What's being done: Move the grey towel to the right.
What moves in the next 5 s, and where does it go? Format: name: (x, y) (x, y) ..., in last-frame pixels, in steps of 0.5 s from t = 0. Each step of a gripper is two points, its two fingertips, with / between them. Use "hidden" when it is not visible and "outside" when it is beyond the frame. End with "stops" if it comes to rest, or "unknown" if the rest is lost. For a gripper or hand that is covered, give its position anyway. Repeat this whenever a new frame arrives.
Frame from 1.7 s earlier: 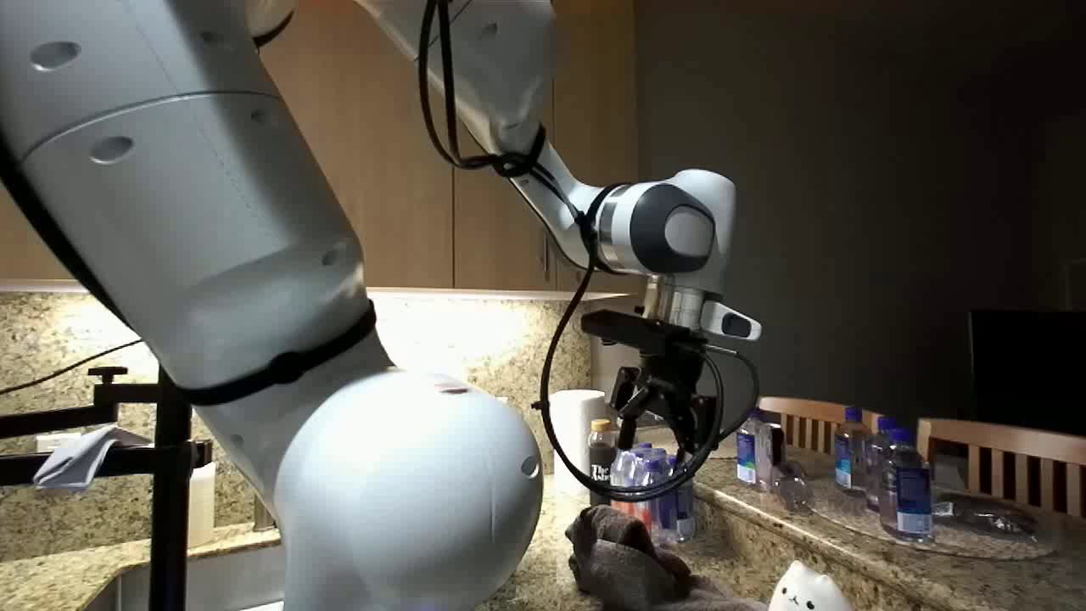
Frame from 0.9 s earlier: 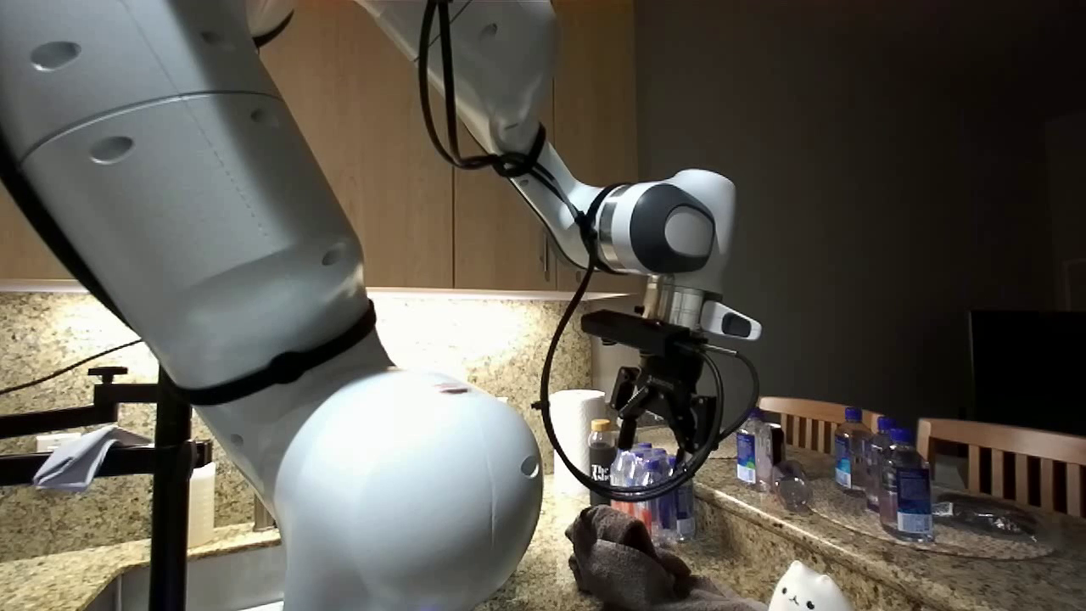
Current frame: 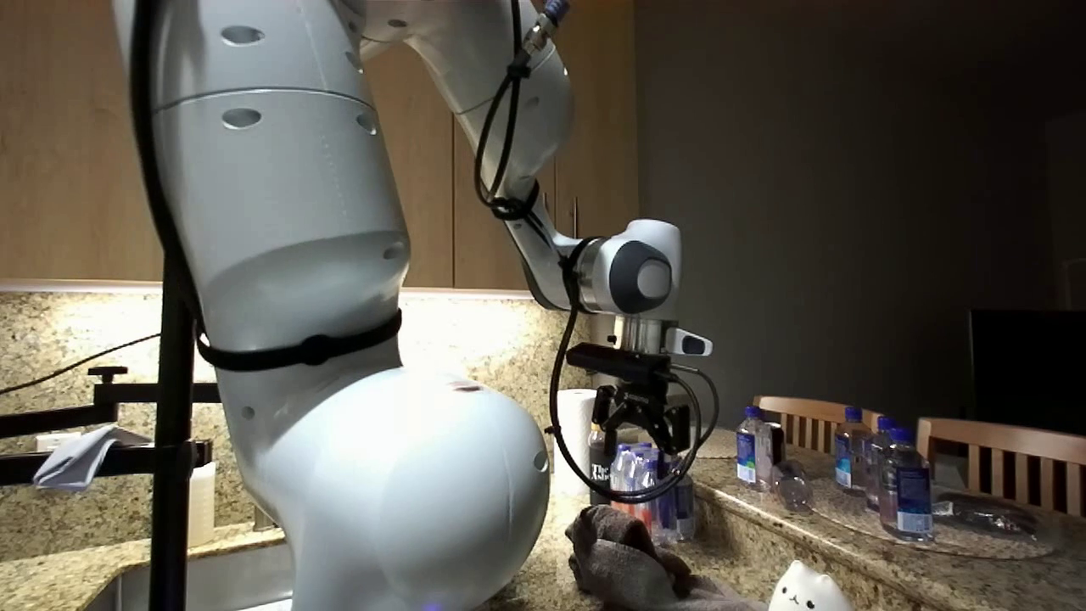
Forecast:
gripper: (661, 478)/(612, 458) (646, 487)/(600, 469) (618, 496)/(575, 479) (605, 502)/(562, 491) (605, 522)/(563, 513) (595, 537)/(562, 530) (583, 544)/(571, 542) (587, 535)/(582, 535) (589, 508)/(584, 508) (586, 476)/(581, 475) (581, 488)/(567, 485)

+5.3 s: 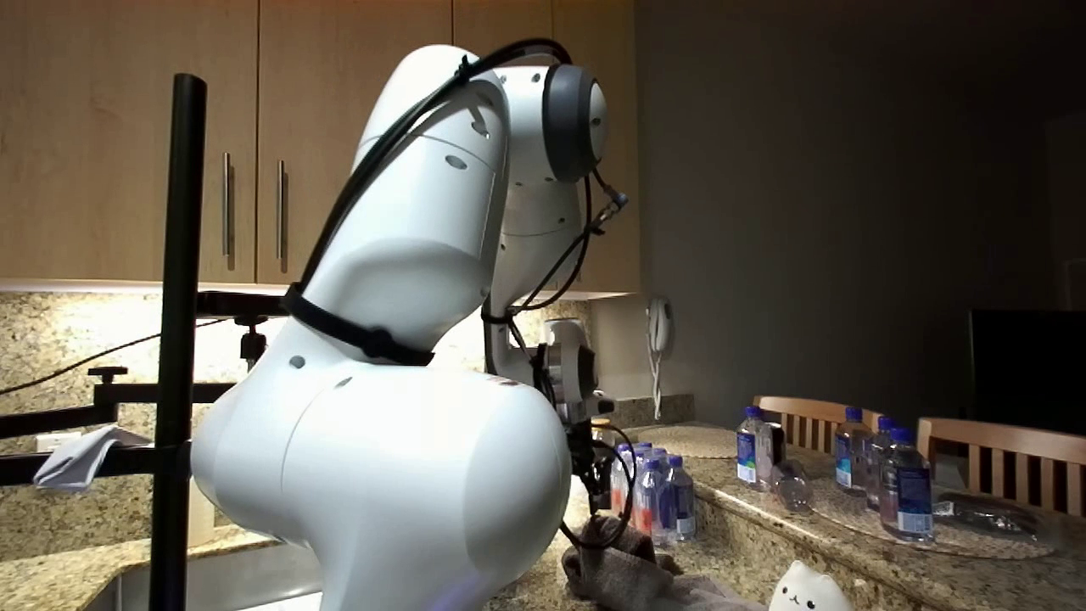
grey towel: (643, 575) (643, 576) (640, 580) (632, 576) (624, 572) (618, 562) (615, 544) (611, 525) (623, 514) (659, 513) (695, 513)
gripper: (592, 511)/(565, 505) (612, 533)/(571, 525) (605, 557)/(583, 552) (575, 557)/(569, 555) (560, 538)/(555, 536) (582, 503)/(577, 502) (579, 455)/(574, 454) (583, 416)/(578, 416) (629, 411)/(624, 410) (680, 424)/(675, 423) (713, 410)/(708, 409)

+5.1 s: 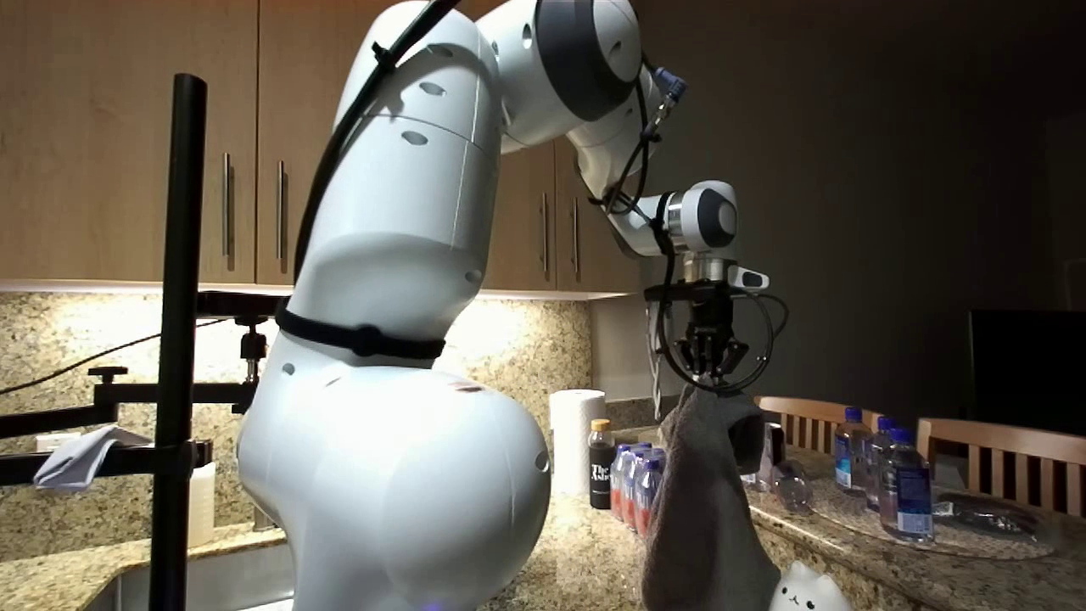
grey towel: (704, 513) (671, 456) (675, 451) (698, 478) (734, 515) (789, 526) (817, 538) (826, 559) (828, 583) (829, 595) (830, 597)
gripper: (711, 398)/(706, 397) (673, 337)/(668, 337) (662, 303)/(658, 303) (705, 354)/(701, 354) (751, 422)/(746, 421) (802, 434)/(796, 432) (841, 438)/(834, 437) (859, 480)/(852, 479) (856, 560)/(847, 557) (868, 598)/(859, 595) (880, 609)/(863, 602)

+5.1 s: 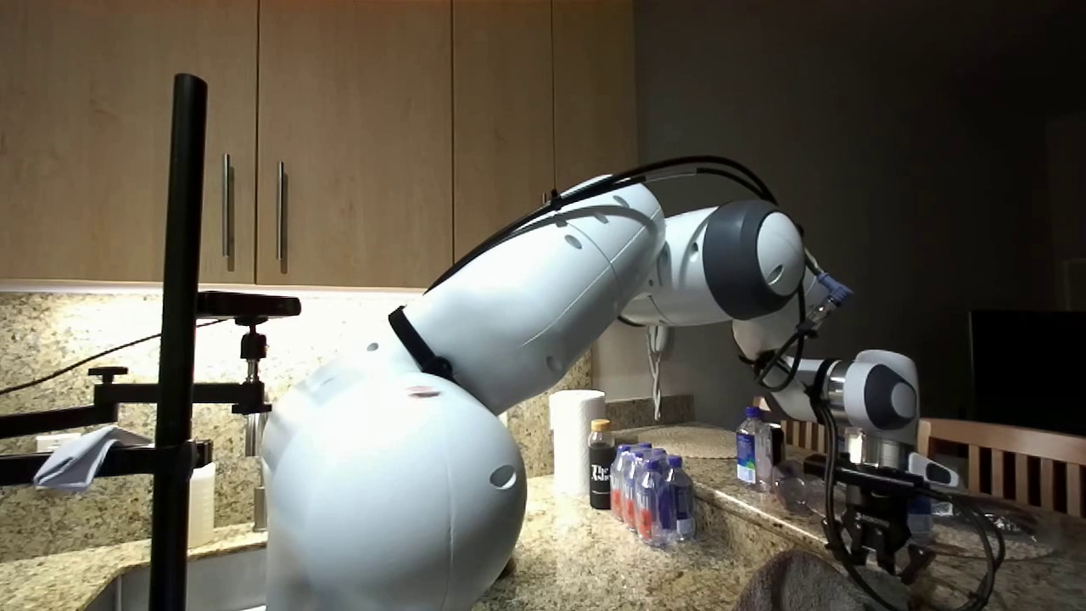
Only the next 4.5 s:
gripper: (883, 609)/(861, 601) (918, 604)/(860, 581) (943, 564)/(869, 540) (937, 507)/(863, 488) (903, 443)/(833, 433) (845, 431)/(785, 422) (836, 429)/(774, 420) stops

